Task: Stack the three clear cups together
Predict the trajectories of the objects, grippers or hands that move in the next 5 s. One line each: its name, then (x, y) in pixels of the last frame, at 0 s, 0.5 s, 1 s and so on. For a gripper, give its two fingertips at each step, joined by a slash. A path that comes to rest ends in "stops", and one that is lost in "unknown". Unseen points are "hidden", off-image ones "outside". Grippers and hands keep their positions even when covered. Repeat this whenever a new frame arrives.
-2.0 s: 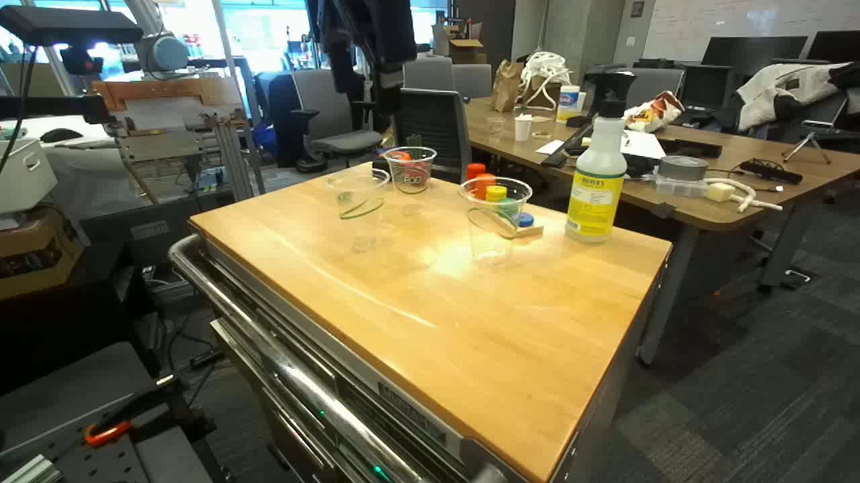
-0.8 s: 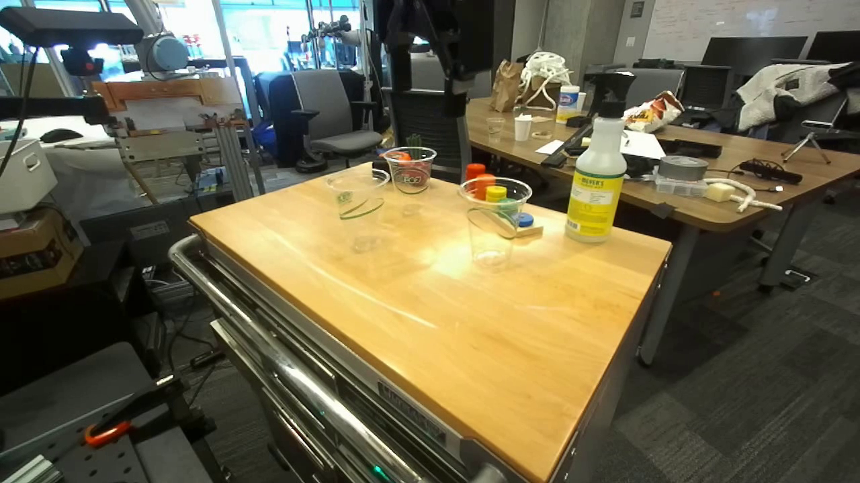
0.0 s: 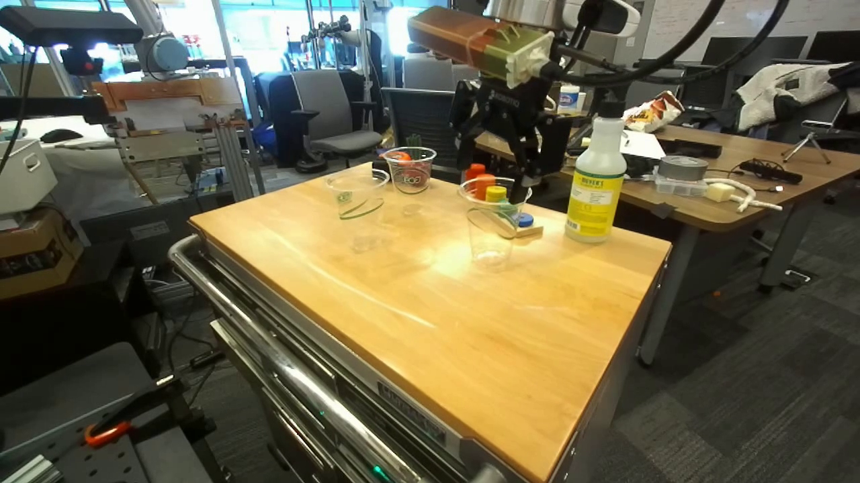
clear plastic cup: (493, 223) (493, 223) (493, 224) (482, 173) (462, 128) (389, 124) (345, 146) (345, 167) (363, 193) (376, 214) (370, 212)
gripper: (514, 204)/(464, 173) (535, 230)/(492, 209) (524, 234)/(512, 227) (522, 211)/(520, 209) (483, 112)/(481, 111) (399, 95)/(396, 94) (370, 146)/(368, 144) (366, 165)/(364, 163) (387, 178)/(366, 168) (433, 158)/(379, 143) (433, 172)/(382, 154)

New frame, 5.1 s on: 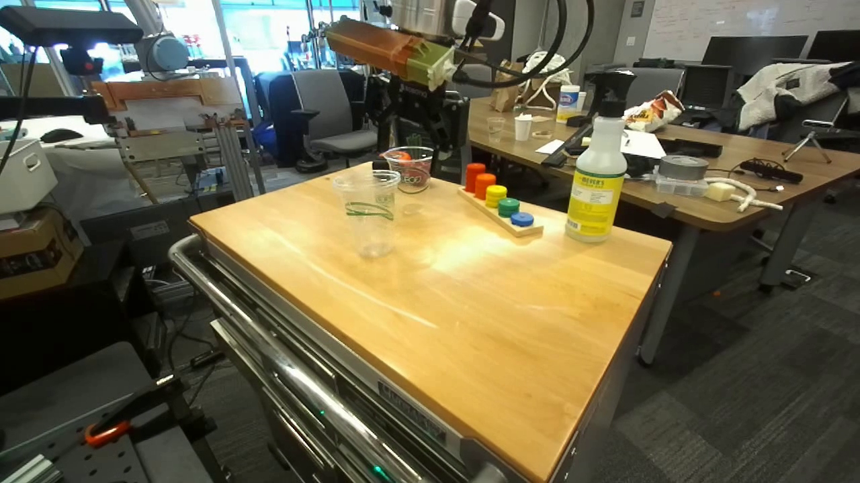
clear plastic cup: (410, 180) (410, 180) (410, 180) (413, 181) (418, 176) (424, 150) (421, 87) (408, 61) (380, 108) (355, 125) (352, 138)
gripper: (433, 174)/(384, 155) (447, 161)/(405, 144) (450, 180)/(410, 162) (442, 196)/(421, 184) (434, 180)/(433, 179) (448, 148)/(446, 147) (458, 48)/(457, 48) (430, 52)/(428, 51) (404, 111)/(402, 110) (378, 125)/(376, 124) (380, 136)/(379, 135)

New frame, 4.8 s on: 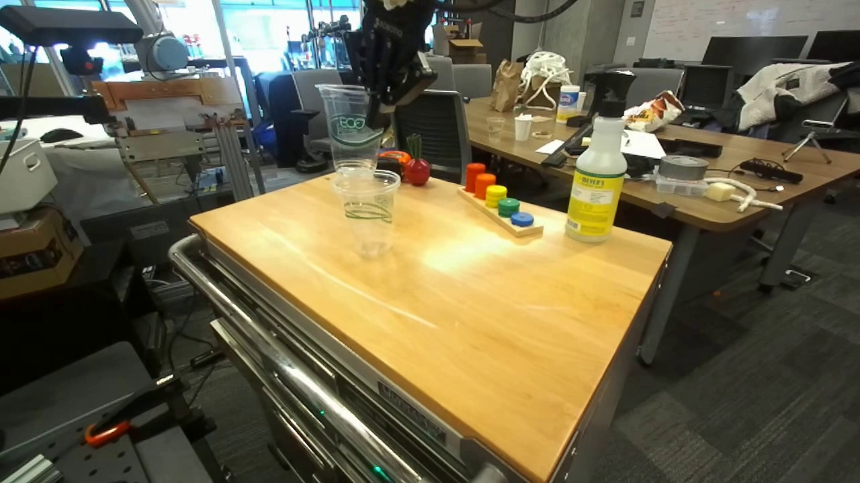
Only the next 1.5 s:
clear plastic cup: (352, 131) (353, 147) (358, 190) (363, 206)
gripper: (376, 131)/(375, 130) (381, 146)/(379, 145) (386, 168)/(368, 158) (413, 168)/(364, 145)

